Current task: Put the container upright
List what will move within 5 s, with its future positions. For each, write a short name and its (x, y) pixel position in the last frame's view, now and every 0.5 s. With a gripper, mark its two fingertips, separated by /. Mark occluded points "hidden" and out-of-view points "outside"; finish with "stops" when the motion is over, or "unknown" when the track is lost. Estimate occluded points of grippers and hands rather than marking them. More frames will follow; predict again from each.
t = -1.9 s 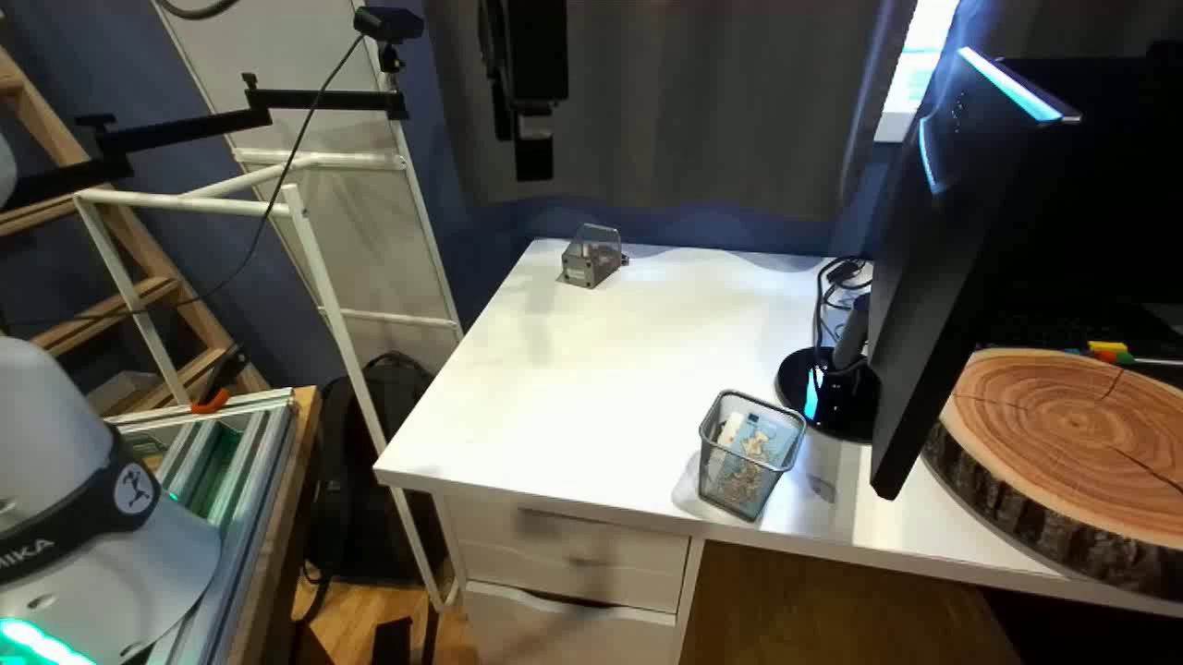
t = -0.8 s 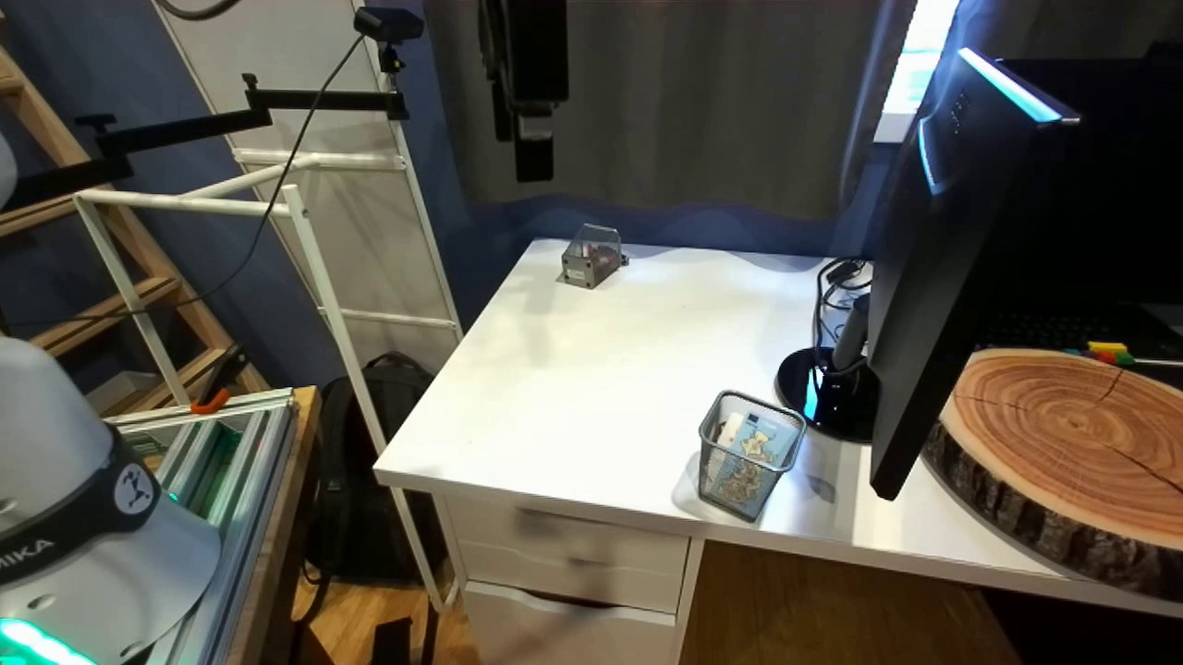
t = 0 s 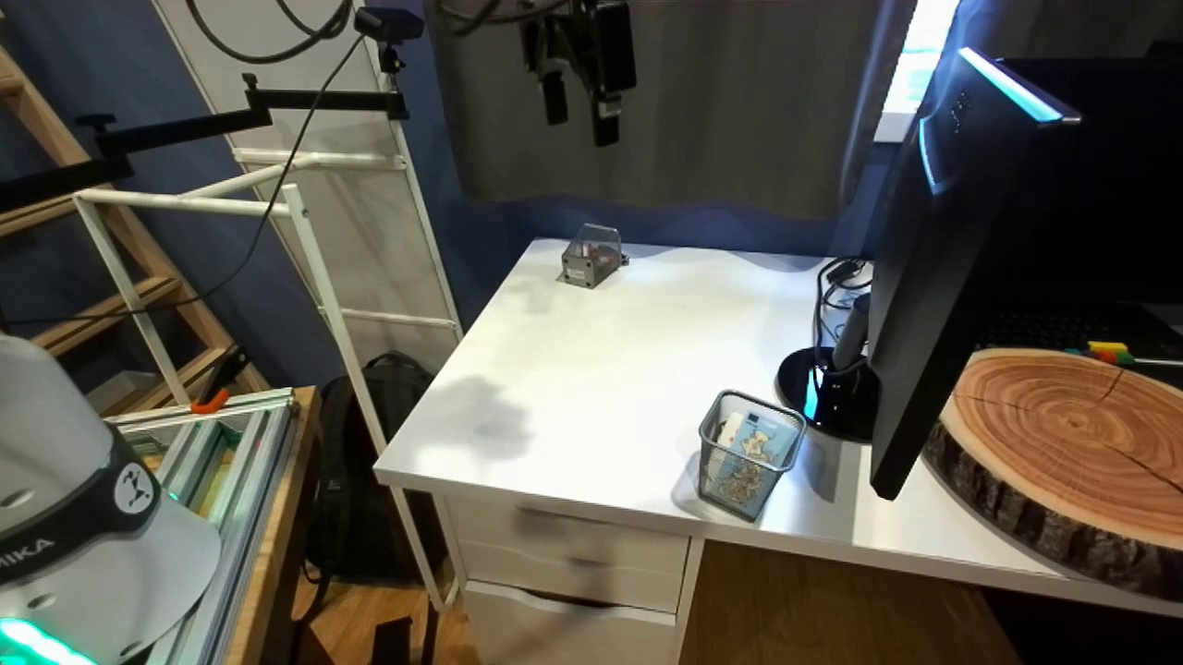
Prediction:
gripper: (610, 144)/(565, 125) (636, 125)/(587, 115) (643, 122)/(595, 112) (643, 136)/(596, 127) (602, 148)/(558, 135) (617, 194)/(578, 190) (653, 207)/(620, 205) (630, 206)/(598, 195) (623, 230)/(594, 215) (630, 227)/(604, 210) (631, 234)/(606, 217)

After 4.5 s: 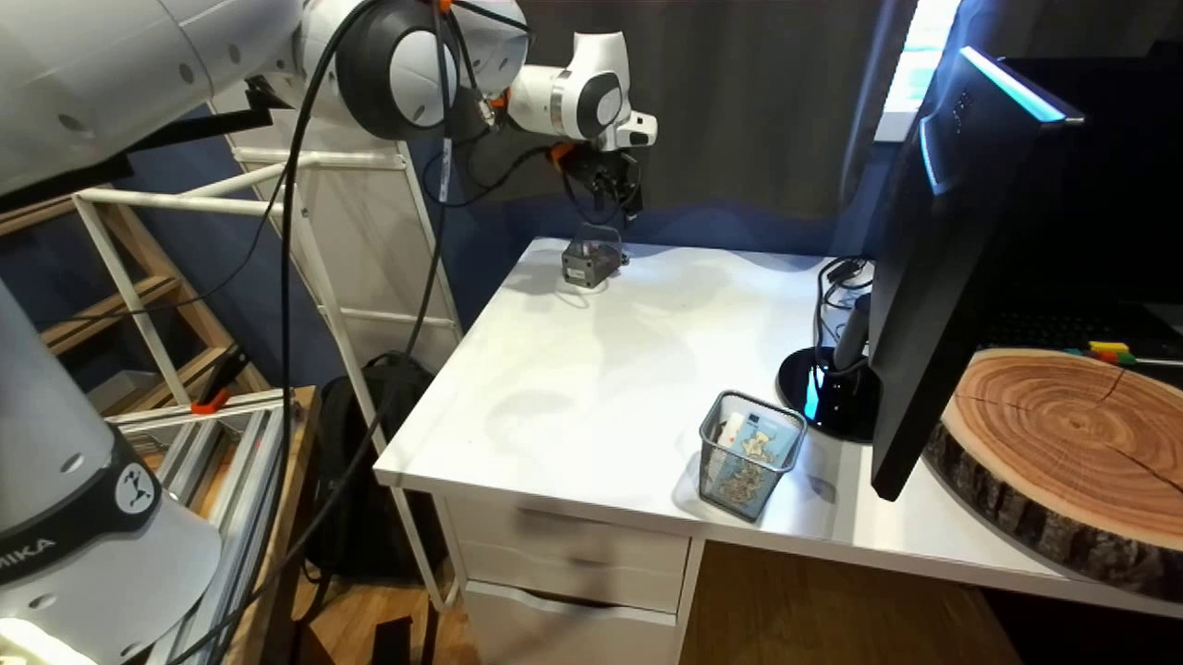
black mesh container: (591, 257) (589, 260) (586, 264) (577, 278) stops
glue stick with orange cap: (599, 260) (597, 264) (595, 267) (599, 288) (599, 296) stops
gripper: (631, 226)/(604, 210) (630, 236)/(605, 219) (624, 256)/(601, 240) (626, 262)/(609, 257) (622, 264)/(611, 261) (648, 212)/(628, 201) (660, 220)/(637, 195) (653, 224)/(630, 197) (650, 270)/(618, 238) (612, 266)/(579, 232) (582, 278)/(554, 241)

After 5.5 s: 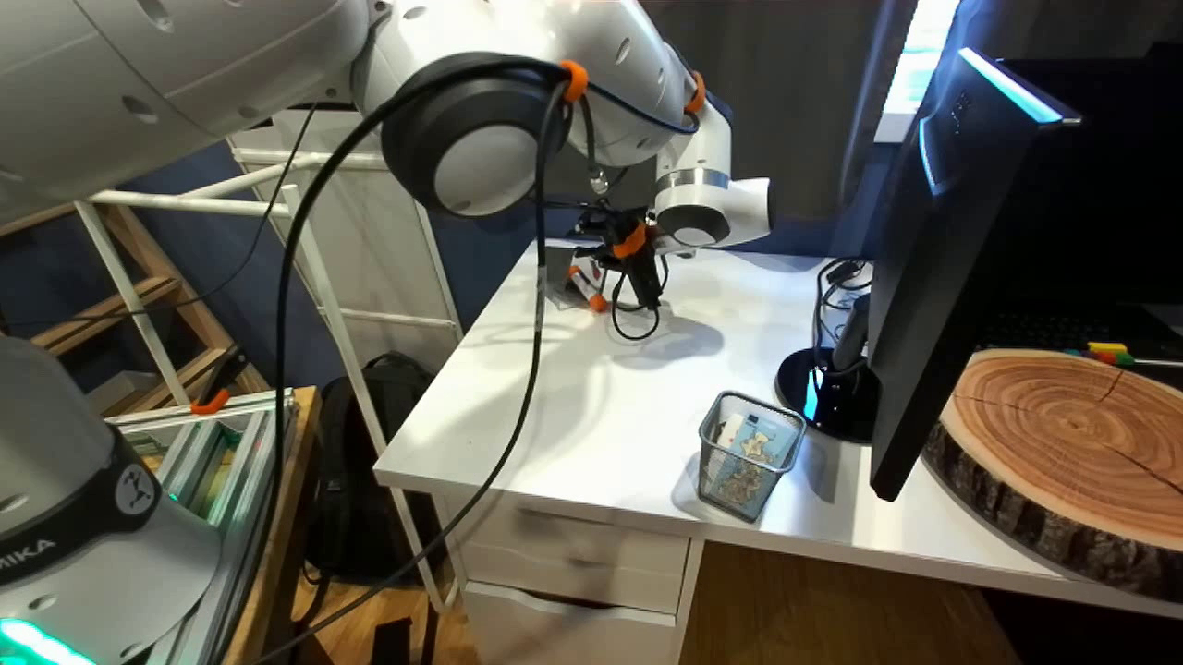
black mesh container: (575, 275) (572, 270) (571, 268) (571, 268) (571, 268) (568, 268) (563, 266) (571, 260) (596, 264) (628, 275) (661, 285)
glue stick with orange cap: (588, 290) (597, 290) (601, 290) (601, 290) (601, 290) (601, 290) (601, 290) (599, 291) (606, 292) (617, 293) (627, 294)
gripper: (578, 257)/(569, 238) (594, 253)/(593, 252) (604, 263)/(598, 249) (611, 251)/(592, 216) (600, 256)/(578, 216) (583, 254)/(566, 219) (570, 254)/(564, 240) (572, 249)/(571, 247) (598, 185)/(596, 183) (625, 212)/(623, 210) (658, 248)/(655, 246)

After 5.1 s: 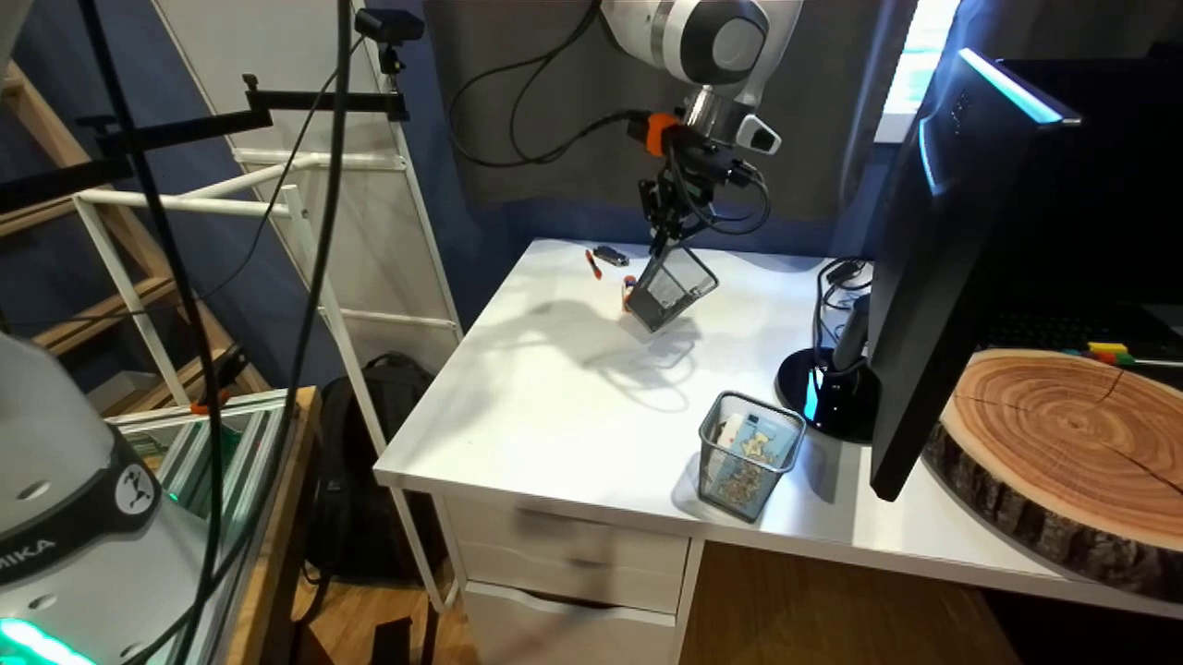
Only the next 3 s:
black mesh container: (669, 288) (661, 328) (653, 369) (642, 398) (625, 390) (635, 392) (651, 393)
gripper: (661, 256)/(658, 254) (662, 290)/(660, 289) (641, 334)/(639, 332) (628, 354)/(628, 353) (615, 346)/(616, 345) (631, 343)/(632, 341) (636, 346)/(636, 340)

